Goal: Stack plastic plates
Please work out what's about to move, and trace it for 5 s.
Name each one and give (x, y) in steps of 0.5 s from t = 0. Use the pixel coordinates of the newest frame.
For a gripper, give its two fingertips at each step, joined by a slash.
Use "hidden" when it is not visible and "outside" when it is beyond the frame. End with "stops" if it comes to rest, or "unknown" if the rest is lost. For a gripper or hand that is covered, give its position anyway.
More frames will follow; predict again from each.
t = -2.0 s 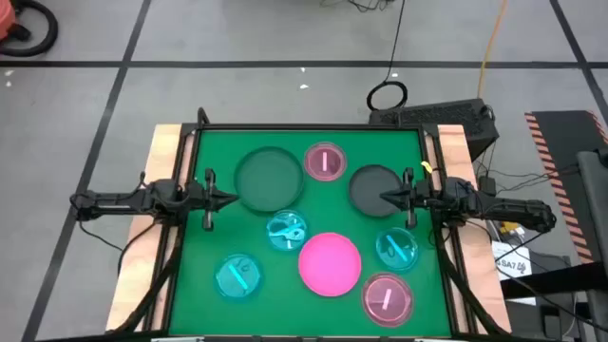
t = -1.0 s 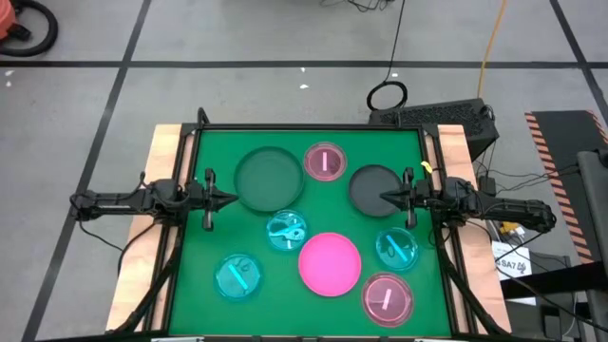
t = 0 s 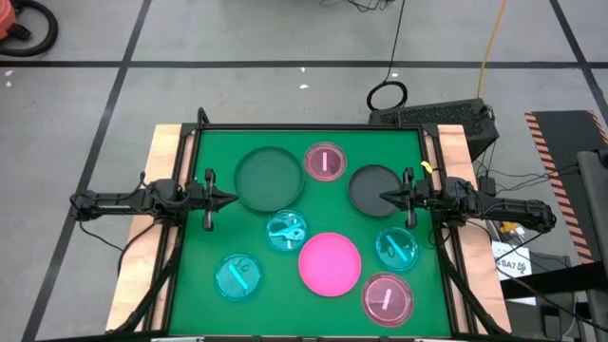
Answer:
robot's left gripper: (239, 199)/(239, 199) (239, 199)/(239, 199) (239, 199)/(239, 199) (239, 199)/(239, 199) (239, 199)/(239, 199) (239, 198)/(239, 198) (234, 192)/(234, 192) (227, 175)/(227, 175) (244, 162)/(244, 162) (269, 161)/(269, 161) (283, 159)/(283, 159)

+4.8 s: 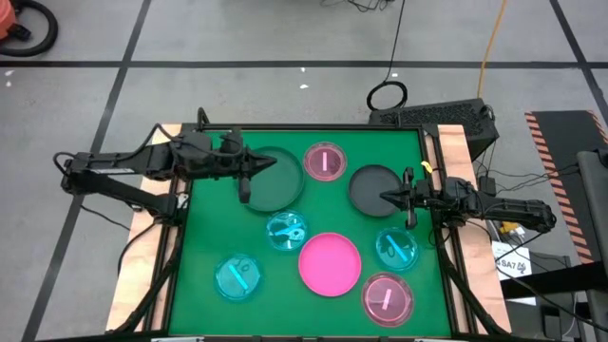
pink plastic plate: (330, 264) (330, 264) (330, 264) (330, 264) (330, 264) (330, 264) (330, 264) (329, 266) (327, 269) (324, 269) (319, 257)
robot's left gripper: (279, 160)/(279, 160) (283, 147)/(283, 147) (280, 143)/(280, 143) (271, 168)/(271, 168) (259, 188)/(260, 189) (251, 198)/(252, 199) (250, 206)/(250, 207) (250, 216)/(250, 217) (254, 231)/(254, 232) (260, 234)/(261, 235) (259, 233)/(261, 236)
robot's right gripper: (379, 197)/(379, 197) (385, 184)/(386, 184) (384, 174)/(384, 173) (365, 179)/(365, 179) (351, 211)/(351, 211) (346, 242)/(353, 237) (345, 249)/(354, 242) (345, 248)/(350, 242) (346, 250)/(347, 250) (344, 251)/(345, 251) (342, 245)/(342, 244)

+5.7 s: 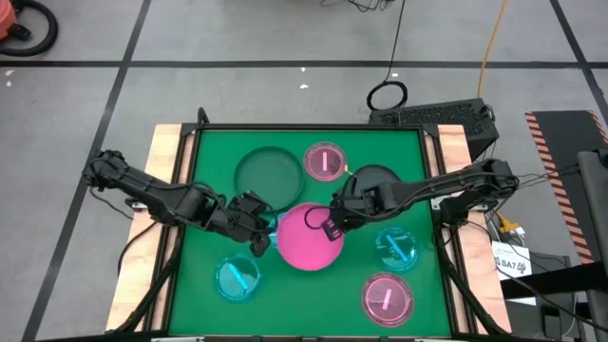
pink plastic plate: (310, 237) (301, 222) (295, 214) (296, 210) (299, 205) (301, 201) (296, 199) (282, 186) (266, 163) (263, 159) (263, 167)
robot's left gripper: (271, 224)/(276, 231) (272, 198)/(283, 211) (274, 188)/(282, 197) (277, 194)/(278, 195) (278, 193)/(279, 194) (282, 180)/(283, 181) (280, 175)/(280, 176) (264, 163)/(265, 163) (249, 139)/(250, 139) (252, 135)/(252, 135) (258, 145)/(258, 145)
robot's right gripper: (335, 222)/(336, 222) (329, 211)/(330, 211) (323, 203)/(323, 203) (322, 201)/(322, 201) (323, 209)/(329, 205) (334, 192)/(342, 184) (353, 190)/(361, 181) (376, 192)/(384, 183) (367, 190)/(374, 180) stops

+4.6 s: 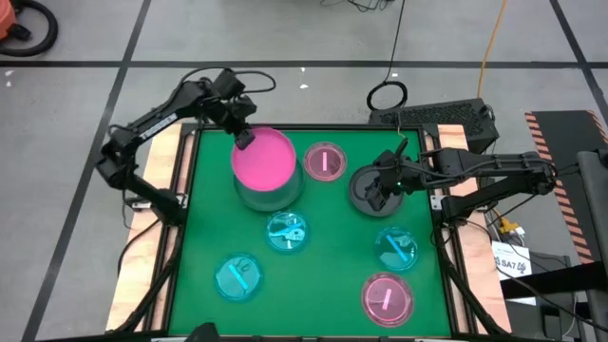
pink plastic plate: (263, 160) (263, 169) (263, 176) stops
black plastic plate: (375, 190) (375, 190) (375, 190) (375, 190) (375, 190) (375, 190) (375, 190) (375, 190) (374, 190) (366, 191) (359, 188)
robot's left gripper: (254, 136)/(254, 137) (259, 147)/(259, 148) (260, 153)/(261, 154) (263, 151)/(264, 154) (262, 150)/(265, 156) (273, 162)/(278, 167) (293, 170)/(298, 175) (301, 180)/(306, 185) (304, 203)/(310, 208) (313, 204)/(320, 209) (317, 188)/(325, 191)
robot's right gripper: (366, 189)/(374, 181) (366, 188)/(374, 181) (366, 183)/(375, 176) (366, 179)/(375, 173) (367, 173)/(377, 167) (375, 176)/(384, 172) (386, 177)/(396, 173) (389, 182)/(399, 178) (391, 185)/(397, 183) (389, 184)/(390, 184) (382, 182)/(382, 182)

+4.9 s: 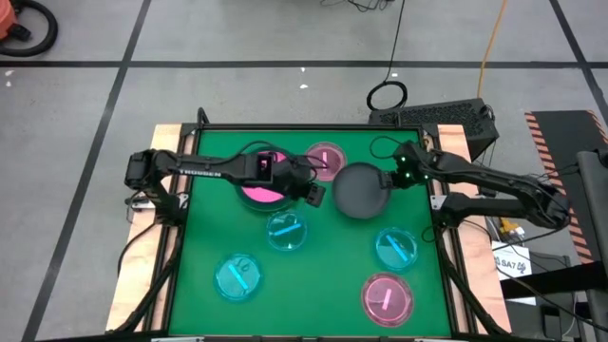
black plastic plate: (361, 190) (352, 180) (342, 167) (339, 163) (335, 161) (328, 162) (321, 163) (306, 163) (276, 155) (264, 163) (264, 171)
robot's left gripper: (315, 192)/(323, 195) (309, 168)/(325, 173) (301, 156)/(319, 162) (308, 152)/(320, 156) (314, 152)/(319, 154) (315, 154)/(317, 154) (306, 152)/(307, 153) (285, 147)/(286, 148) (259, 137)/(260, 138) (252, 144)/(253, 145) (256, 154)/(256, 155)
robot's right gripper: (383, 183)/(383, 183) (377, 175)/(377, 175) (366, 164)/(367, 165) (362, 161)/(363, 161) (360, 160)/(360, 160) (359, 160)/(361, 160) (361, 160)/(368, 161) (362, 167)/(370, 166) (362, 167)/(370, 166) (362, 169)/(370, 169) (361, 163)/(367, 165)

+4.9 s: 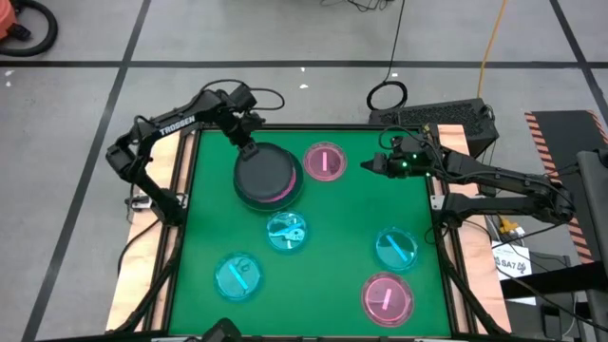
black plastic plate: (263, 171) (267, 173) (265, 178) (265, 177) (268, 180) (269, 183) (269, 183) (269, 183) (267, 177) stops
robot's left gripper: (254, 151)/(255, 153) (257, 153)/(257, 154) (255, 161)/(256, 162) (257, 158)/(258, 159) (254, 144)/(258, 149) (258, 148)/(263, 155) (272, 171)/(273, 175) (272, 170)/(273, 173) (273, 166)/(274, 170) (282, 157)/(284, 161) (283, 182)/(286, 186)
robot's right gripper: (361, 163)/(368, 166) (361, 160)/(368, 163) (362, 157)/(369, 160) (363, 157)/(370, 160) (363, 157)/(370, 160) (363, 157)/(370, 159) (363, 157)/(371, 159) (364, 160)/(372, 161) (364, 160)/(372, 161) (364, 160)/(372, 162) (362, 180)/(369, 179)

